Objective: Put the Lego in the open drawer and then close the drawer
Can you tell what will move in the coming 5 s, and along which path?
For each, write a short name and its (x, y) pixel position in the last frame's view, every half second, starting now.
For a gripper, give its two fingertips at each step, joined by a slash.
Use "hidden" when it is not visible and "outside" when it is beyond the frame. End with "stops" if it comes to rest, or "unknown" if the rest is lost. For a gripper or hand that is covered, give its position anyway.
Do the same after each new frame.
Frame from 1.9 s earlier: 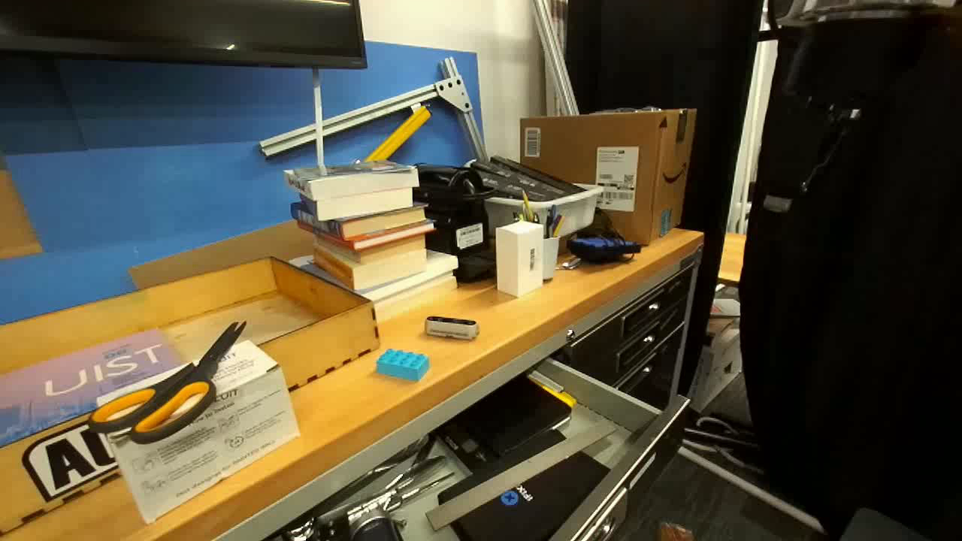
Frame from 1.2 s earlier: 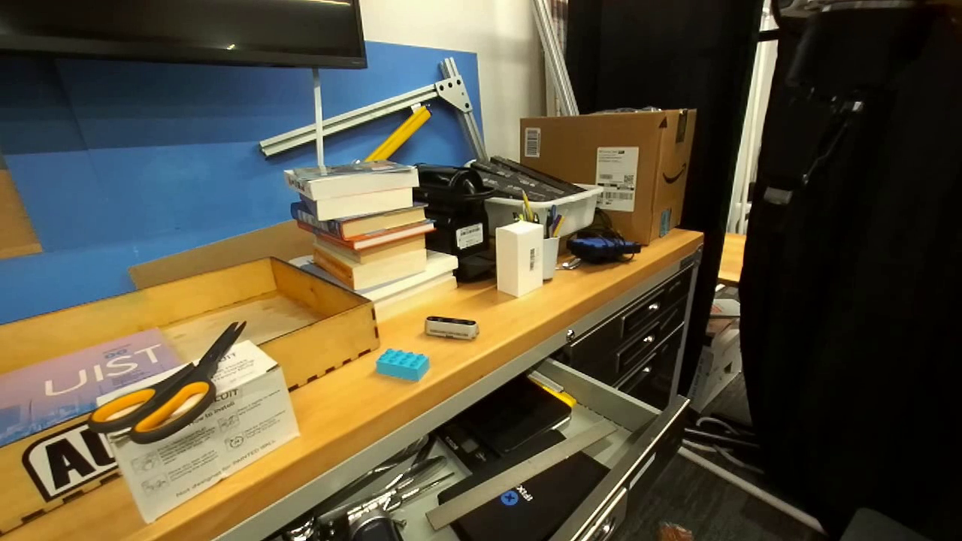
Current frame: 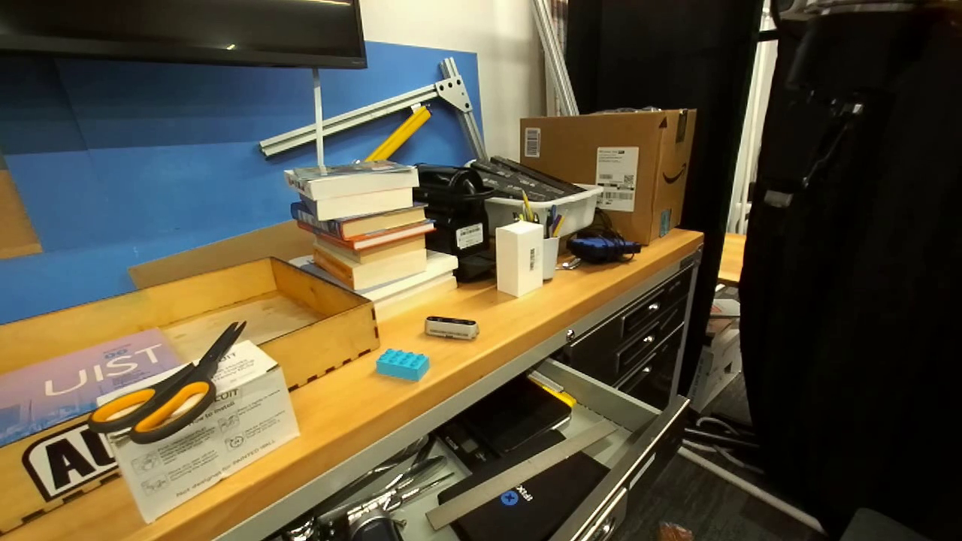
gripper: (794, 214)/(770, 231) (724, 147)/(692, 165) (615, 62)/(584, 78) (613, 67)/(583, 83) (645, 174)/(629, 214) (643, 181)/(630, 221) (537, 220)/(531, 252) (454, 265)/(444, 294) (431, 319)/(418, 350) (420, 349)/(400, 382) (416, 355)/(405, 372)

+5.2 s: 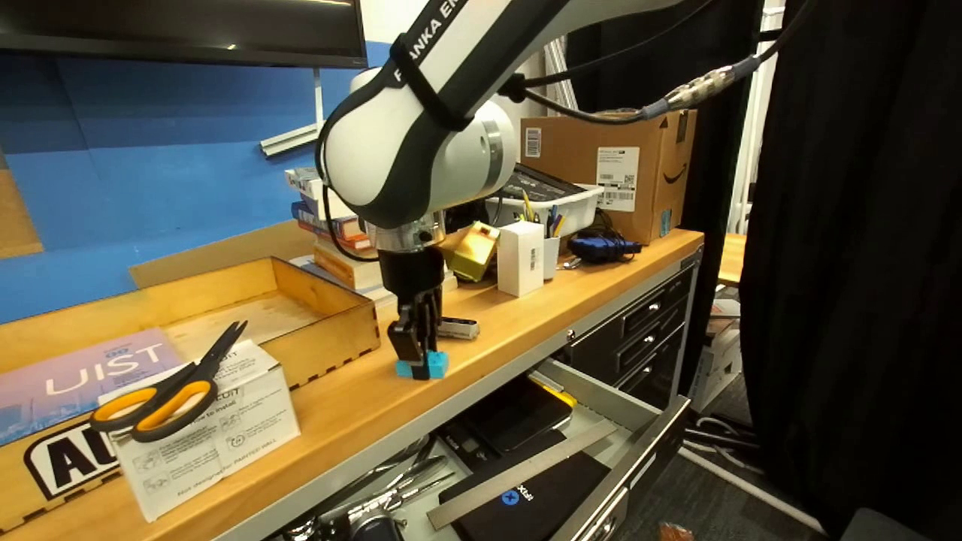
blue Lego brick: (422, 365) (504, 395) (532, 440) (532, 440) (531, 440) (523, 434) (501, 420) (475, 401) hidden hidden hidden
black metal tool drawer: (490, 472) (490, 472) (490, 472) (490, 472) (489, 471) (481, 469) (460, 461) (435, 451) (418, 445) (404, 438) (399, 435)
gripper: (431, 363)/(425, 377) (511, 393)/(511, 409) (533, 398)/(538, 427) (620, 390)/(645, 430) (686, 449)/(728, 494) (652, 439)/(690, 483) (619, 432)/(653, 473) (585, 397)/(612, 438) (562, 421)/(590, 458) (538, 398)/(558, 437) (530, 394)/(542, 438)

